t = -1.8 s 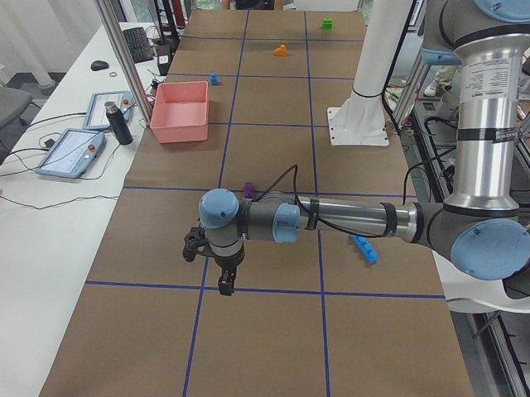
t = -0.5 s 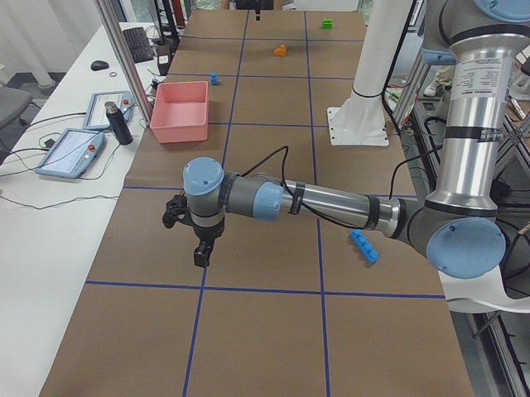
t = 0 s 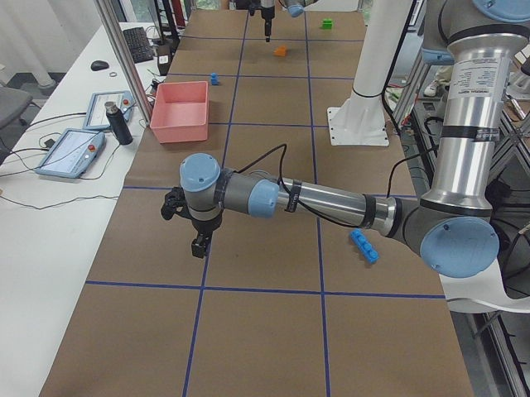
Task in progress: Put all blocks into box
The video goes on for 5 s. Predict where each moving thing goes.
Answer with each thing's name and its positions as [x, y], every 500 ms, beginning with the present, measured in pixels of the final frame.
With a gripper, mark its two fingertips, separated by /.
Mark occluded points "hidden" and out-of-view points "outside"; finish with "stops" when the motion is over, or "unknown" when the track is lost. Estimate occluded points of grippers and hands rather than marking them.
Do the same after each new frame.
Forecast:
orange block: [280, 50] [279, 50] [278, 49] [277, 49] [264, 38] [252, 27] [242, 28] [232, 32] [220, 37] [203, 42] [193, 49]
robot's left gripper: [204, 253]/[216, 227] [203, 245]/[214, 219] [203, 242]/[214, 216] [206, 239]/[215, 215] [222, 219]/[229, 197] [235, 199]/[246, 181] [243, 187]/[259, 175] [240, 187]/[257, 177] [237, 190]/[254, 181] [237, 193]/[255, 184] [238, 195]/[256, 187]
robot's right gripper: [269, 43]/[270, 37] [279, 55]/[280, 47] [282, 56]/[283, 49] [278, 48]/[278, 46] [269, 35]/[270, 33] [254, 26]/[256, 25] [241, 22]/[243, 21] [233, 28]/[235, 27] [220, 38]/[222, 36] [204, 42]/[207, 40] [193, 48]/[197, 46]

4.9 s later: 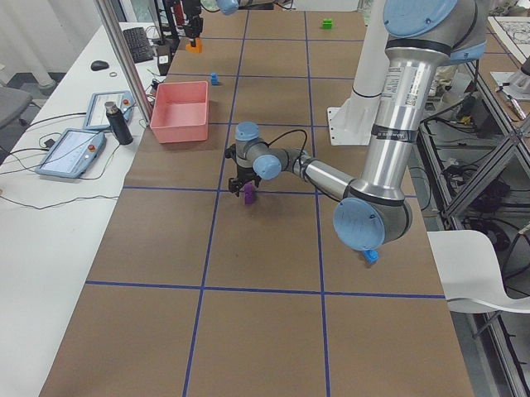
orange block: [194, 47] [191, 57] [190, 69] [192, 80] [194, 90] [196, 99] [197, 103] stops
purple block: [248, 193] [248, 193] [249, 193] [250, 189] [252, 175] [253, 160] [238, 134] [210, 104] [186, 96] [174, 96] [173, 102]
robot's left gripper: [238, 195]/[256, 187] [239, 196]/[257, 188] [240, 196]/[257, 188] [240, 199]/[256, 192] [245, 198]/[252, 195] [252, 172]/[259, 169] [237, 138]/[242, 133] [207, 106]/[211, 101] [184, 96]/[186, 90] [172, 103]/[174, 98] [174, 108]/[177, 103]
robot's right gripper: [195, 46]/[198, 44] [191, 56]/[194, 54] [190, 71]/[193, 69] [192, 80]/[196, 76] [186, 76]/[194, 69] [182, 61]/[191, 54] [191, 50]/[197, 44] [203, 52]/[207, 44] [210, 65]/[213, 56] [214, 71]/[216, 61] [210, 77]/[212, 66]

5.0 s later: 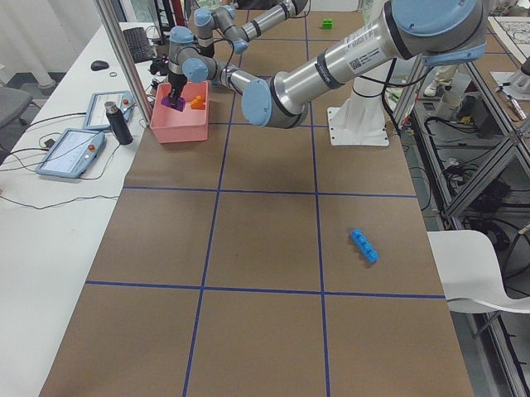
purple block: [173, 103] [174, 103] [179, 111] [186, 124] stops
small blue block: [214, 79] [214, 79] hidden hidden hidden hidden [190, 73] [180, 88] [169, 106] stops
robot's left gripper: [174, 108]/[177, 103] [175, 109]/[178, 104] [176, 109]/[179, 104] [175, 110]/[181, 97] [179, 106]/[186, 94] [185, 121]/[195, 110] [206, 149]/[219, 138] [233, 171]/[246, 158] [255, 195]/[271, 181] [283, 208]/[296, 191] [316, 218]/[330, 202]
robot's right gripper: [210, 77]/[212, 67] [208, 80]/[210, 70] [212, 83]/[214, 73] [212, 80]/[213, 75] [210, 63]/[212, 59] [203, 58]/[205, 55] [190, 69]/[191, 66] [188, 81]/[189, 78] [189, 78]/[193, 71] [205, 57]/[210, 51] [229, 40]/[233, 35]

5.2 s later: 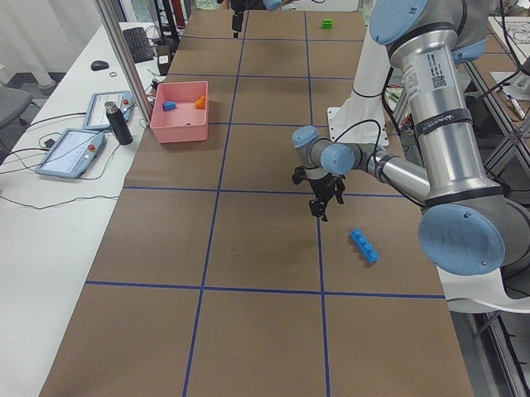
long blue block: [364, 246] [364, 246] [364, 246] [364, 246] [364, 246] [365, 245] [366, 245] [368, 244] [370, 233] [352, 213] [330, 192]
robot's left gripper: [326, 221]/[341, 205] [344, 226]/[360, 210] [353, 229]/[369, 214] [354, 236]/[370, 222] [352, 242]/[368, 228] [352, 244]/[368, 231] [355, 244]/[368, 232] [360, 242]/[365, 237] [361, 232]/[367, 227] [361, 207]/[365, 201] [332, 182]/[335, 176]
robot's right gripper: [237, 38]/[240, 32] [255, 37]/[258, 30] [269, 37]/[271, 29] [274, 37]/[276, 28] [278, 35]/[279, 27] [280, 35]/[281, 27] [280, 35]/[281, 27] [280, 35]/[281, 27] [280, 35]/[281, 26] [280, 32]/[280, 24] [290, 22]/[288, 14]

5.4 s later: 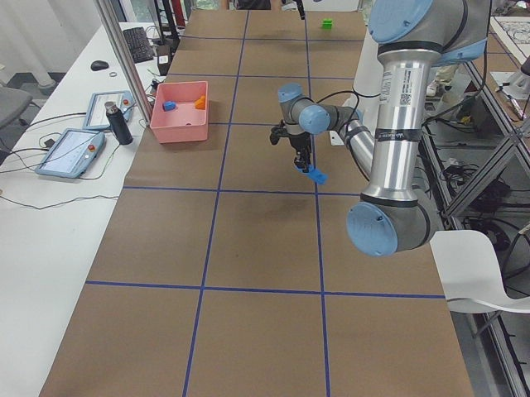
long blue block: [311, 173] [290, 156] [269, 139] [248, 122] [245, 119] [239, 113] [233, 107] [224, 103] [214, 99] [202, 96] [184, 98]
robot's left gripper: [306, 172]/[308, 166] [274, 145]/[276, 140] [249, 126]/[251, 120] [241, 120]/[243, 115] [238, 118]/[241, 112] [232, 111]/[234, 105] [228, 106]/[231, 101] [228, 106]/[230, 101] [218, 99]/[220, 93] [195, 97]/[195, 90] [181, 101]/[181, 94]
robot's right gripper: [304, 20]/[301, 11] [313, 20]/[311, 11] [319, 21]/[318, 11] [322, 23]/[321, 14] [324, 25]/[323, 17] [325, 27]/[325, 20] [326, 26]/[326, 23] [325, 24]/[325, 21] [313, 8]/[313, 5] outside outside

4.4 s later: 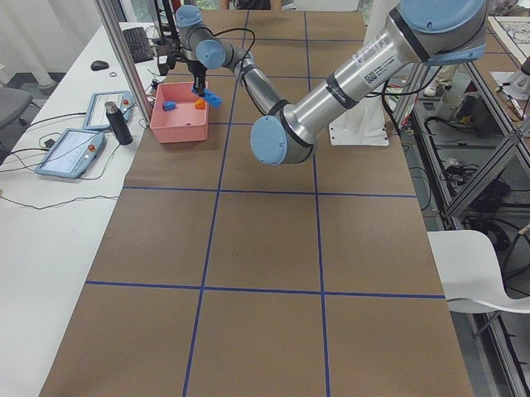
long blue block: [207, 96] [189, 98] [187, 102] [192, 108] [197, 114] hidden hidden hidden hidden hidden [200, 114]
green block: hidden hidden hidden hidden [221, 2] [199, 26] [188, 58] [179, 91] [174, 112] stops
robot's left gripper: [202, 96]/[203, 90] [183, 99]/[183, 93] [181, 103]/[180, 96] [178, 107]/[176, 89] [165, 117]/[163, 98] [158, 151]/[161, 131] [169, 196]/[178, 176] [172, 207]/[181, 188] [168, 211]/[178, 193] [171, 219]/[181, 200] [180, 234]/[190, 214]
robot's right gripper: outside outside outside outside outside [197, 26]/[197, 23] [184, 63]/[185, 60] [184, 83]/[185, 80] [184, 78]/[187, 70] [202, 46]/[201, 38] [221, 22]/[219, 15]

